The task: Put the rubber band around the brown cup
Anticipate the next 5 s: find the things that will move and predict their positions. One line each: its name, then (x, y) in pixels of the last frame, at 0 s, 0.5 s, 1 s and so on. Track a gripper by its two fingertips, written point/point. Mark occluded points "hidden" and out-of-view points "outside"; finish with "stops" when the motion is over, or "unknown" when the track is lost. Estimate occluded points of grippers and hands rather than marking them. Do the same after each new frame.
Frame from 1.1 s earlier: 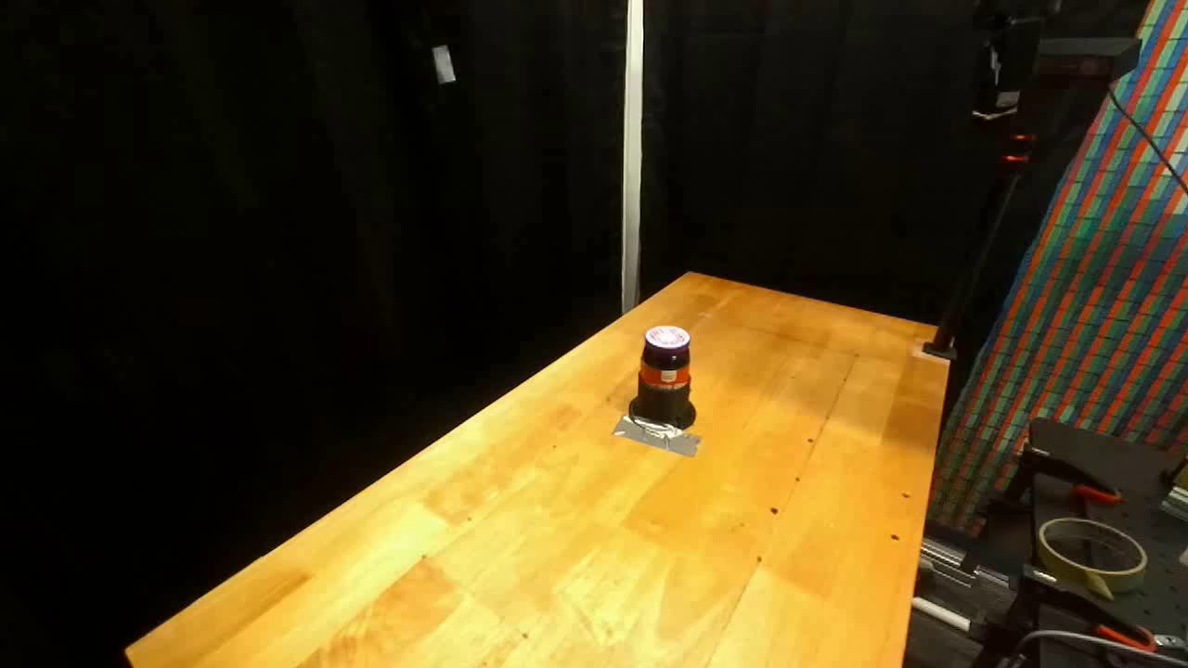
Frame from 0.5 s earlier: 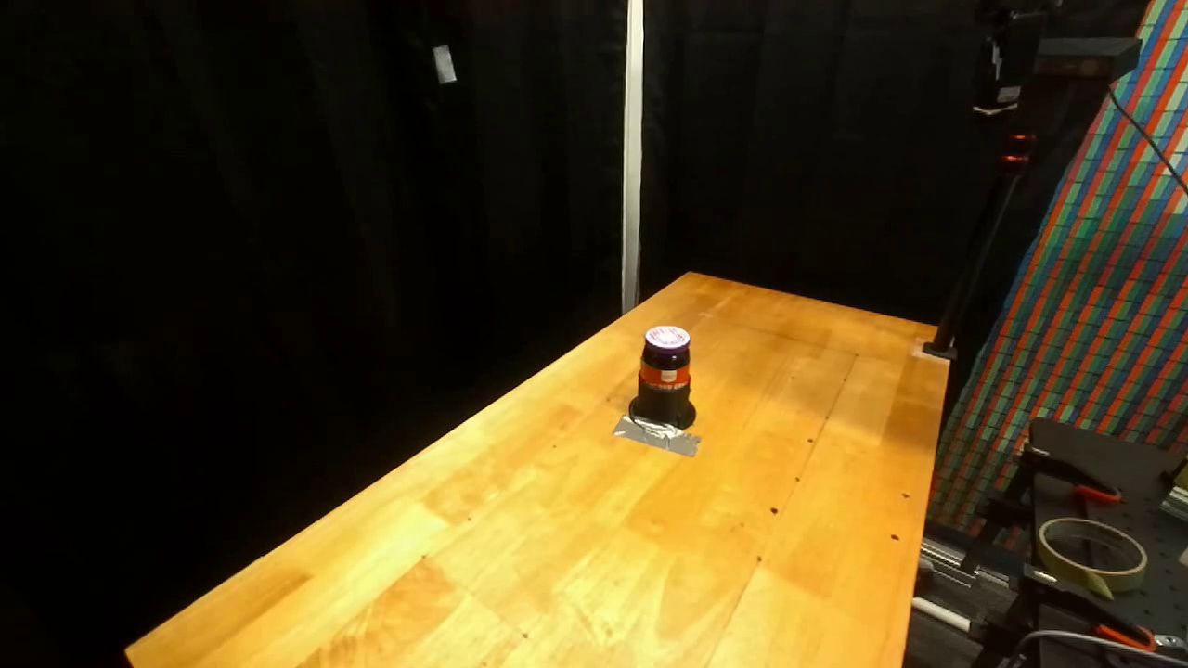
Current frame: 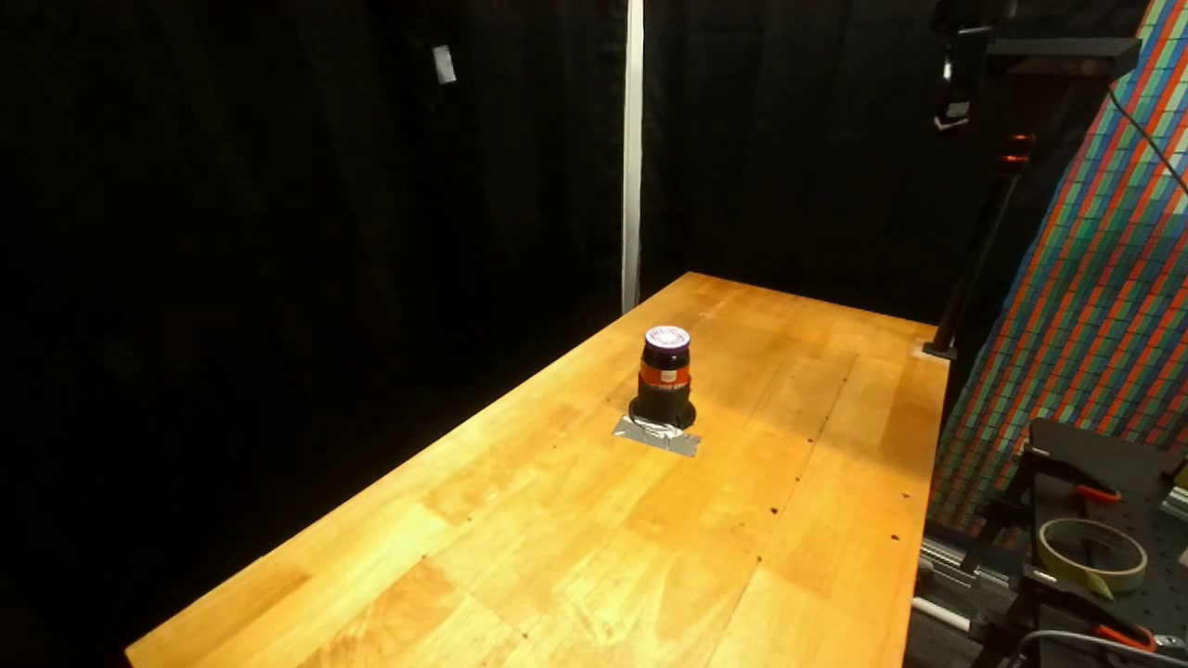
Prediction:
thin rubber band: (952, 122) (828, 195) (741, 252) (696, 290) (656, 325) (650, 339) (655, 347) (667, 345) (676, 346) stops
gripper: (947, 135)/(954, 139) (836, 197)/(819, 214) (754, 251)/(730, 271) (697, 292)/(672, 313) (667, 313)/(642, 336) (661, 330)/(638, 353) (664, 337)/(642, 361) (680, 338)/(658, 361) (704, 337)/(686, 361) (711, 356)/(701, 373) (706, 359)/(705, 361)

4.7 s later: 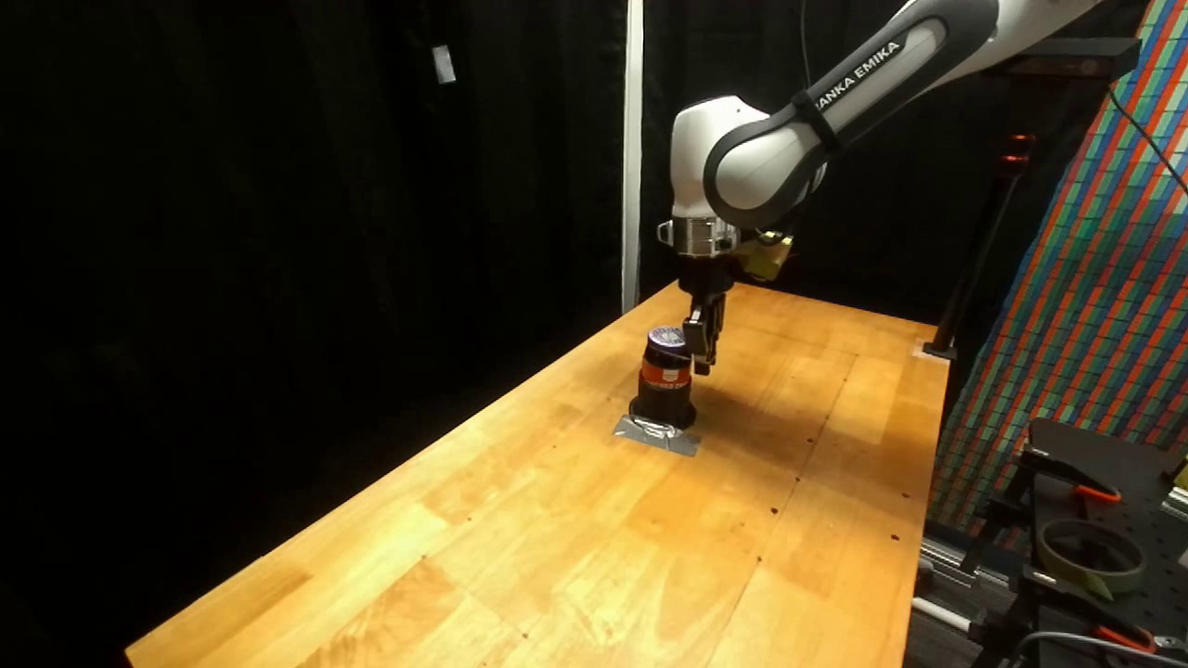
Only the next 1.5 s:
gripper: (709, 362)/(703, 373) (701, 348)/(700, 349) (698, 348)/(697, 349) (700, 336)/(700, 337)

